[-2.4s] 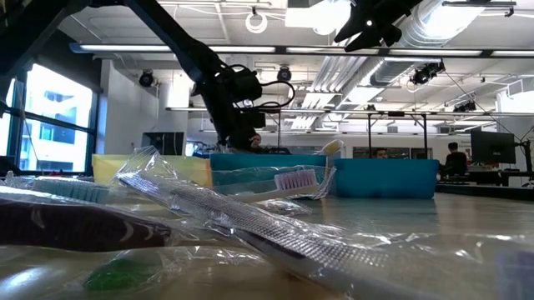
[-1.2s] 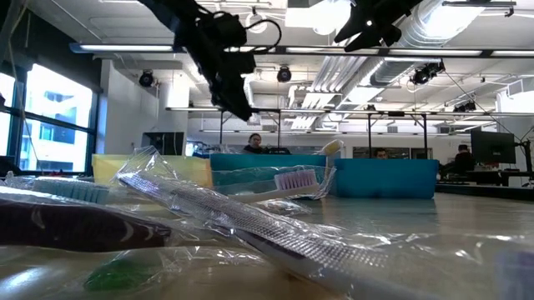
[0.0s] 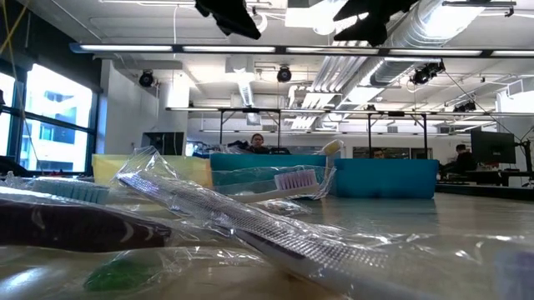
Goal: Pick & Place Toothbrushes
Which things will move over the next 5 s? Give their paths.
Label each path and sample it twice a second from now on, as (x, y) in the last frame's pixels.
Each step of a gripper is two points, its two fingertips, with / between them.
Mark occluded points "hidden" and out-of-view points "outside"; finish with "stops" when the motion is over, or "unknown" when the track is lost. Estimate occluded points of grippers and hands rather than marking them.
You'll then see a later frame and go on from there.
robot's left gripper: (257, 38)/(252, 30) outside outside outside outside outside outside outside outside stops
robot's right gripper: (334, 21)/(336, 38) outside/(330, 20) outside outside outside/(293, 14) (290, 41)/(274, 76) (267, 122)/(258, 139) (299, 174)/(290, 175) (304, 174)/(293, 177) (299, 187)/(287, 189) (288, 200)/(282, 200)

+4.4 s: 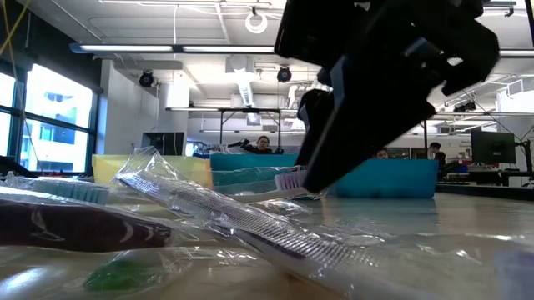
wrapped toothbrush with pink bristles: (188, 197) (188, 197) (188, 197) (187, 196) (182, 179) (218, 112) (267, 67) (305, 90) (328, 108) (354, 136) (373, 154)
robot's left gripper: outside outside outside outside outside outside outside (189, 3)/(186, 2) (181, 8)/(182, 15) (188, 25)/(189, 29) (189, 33)/(192, 36)
robot's right gripper: (303, 180)/(291, 182) (289, 200)/(282, 200) (281, 197)/(278, 197) (283, 198)/(281, 198) (286, 186)/(284, 188) (284, 98)/(284, 101) (306, 64)/(307, 67) (337, 87)/(339, 88) (347, 99)/(350, 99) (371, 130)/(375, 130) (389, 151)/(393, 150)

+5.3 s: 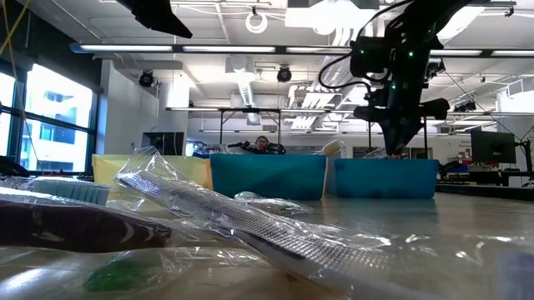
robot's left gripper: (189, 33)/(192, 36) (189, 33)/(192, 36) (188, 35)/(191, 39) (189, 35)/(191, 39) (189, 35)/(191, 38) (189, 35)/(191, 38) (189, 34)/(191, 38) (198, 26)/(198, 24) (198, 7)/(197, 4) outside outside
robot's right gripper: (392, 152)/(396, 152) (396, 155)/(400, 155) (393, 155)/(403, 155) (380, 142)/(390, 144) (337, 75)/(339, 78) (319, 39)/(319, 40) (317, 29)/(317, 30) (317, 21)/(317, 21) stops

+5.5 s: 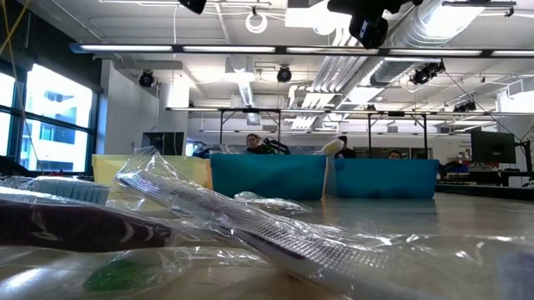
wrapped toothbrush with purple bristles: (313, 247) (313, 247) (313, 247) (313, 247) (313, 247) (318, 247) (343, 243) (367, 240) (387, 235) (384, 228) (384, 227)
wrapped toothbrush with maroon handle: (108, 227) (108, 227) (108, 227) (108, 227) (108, 227) (119, 226) (171, 221) (224, 216) (267, 211) (272, 208) (274, 208)
wrapped toothbrush with green handle: (104, 273) (104, 273) (104, 273) (104, 273) (104, 273) (103, 269) (99, 247) (95, 224) (92, 207) stops
wrapped toothbrush with teal bristles: (142, 203) (142, 203) (142, 203) (142, 203) (142, 203) (147, 203) (170, 203) (194, 203) (212, 203) (208, 203) (207, 203)
robot's left gripper: outside outside outside outside outside outside (54, 297)/(21, 294) (249, 238)/(252, 235) (297, 220)/(302, 218) (309, 185)/(312, 180) (323, 63)/(325, 50)
robot's right gripper: (329, 7)/(329, 7) (337, 12)/(337, 12) (338, 14)/(337, 15) (341, 18)/(341, 19) (346, 26)/(346, 26) (344, 29)/(344, 29) (345, 29)/(345, 30) (345, 29)/(345, 30) (351, 38)/(351, 38) (352, 39)/(352, 39) (356, 44)/(356, 44)

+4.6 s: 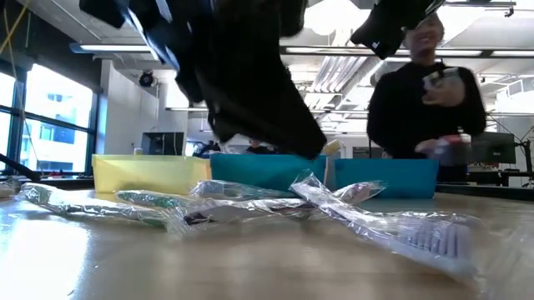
robot's left gripper: (315, 155)/(318, 149) (324, 38)/(325, 24) outside outside (265, 8)/(262, 5) (254, 8)/(250, 7) (235, 13)/(230, 13) (243, 40)/(240, 40) (218, 53)/(214, 52) (184, 39)/(180, 40) (179, 63)/(175, 64)
robot's right gripper: (353, 40)/(353, 41) (356, 44)/(355, 44) (355, 43)/(355, 43) (355, 43)/(355, 43) (348, 48)/(348, 48) (323, 57)/(323, 58) (302, 64)/(302, 64) (304, 68)/(304, 69) (302, 70)/(302, 70) stops

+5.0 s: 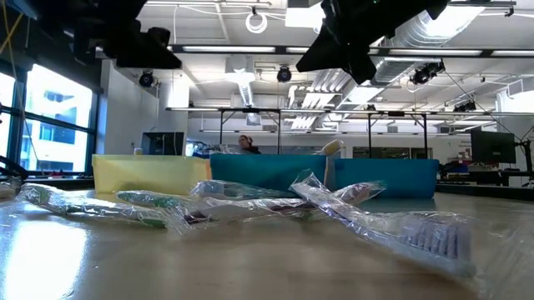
robot's left gripper: (179, 63)/(175, 64) (175, 55)/(173, 56) (166, 63)/(163, 64) (166, 64)/(164, 65) (167, 66)/(164, 67) stops
robot's right gripper: (299, 68)/(299, 68) (297, 65)/(297, 65) (304, 30)/(304, 30) (302, 36)/(302, 36) (287, 41)/(287, 42) (274, 6)/(274, 6) outside (257, 28)/(257, 28) (284, 84)/(285, 84) (308, 78)/(309, 78) (319, 90)/(339, 109)

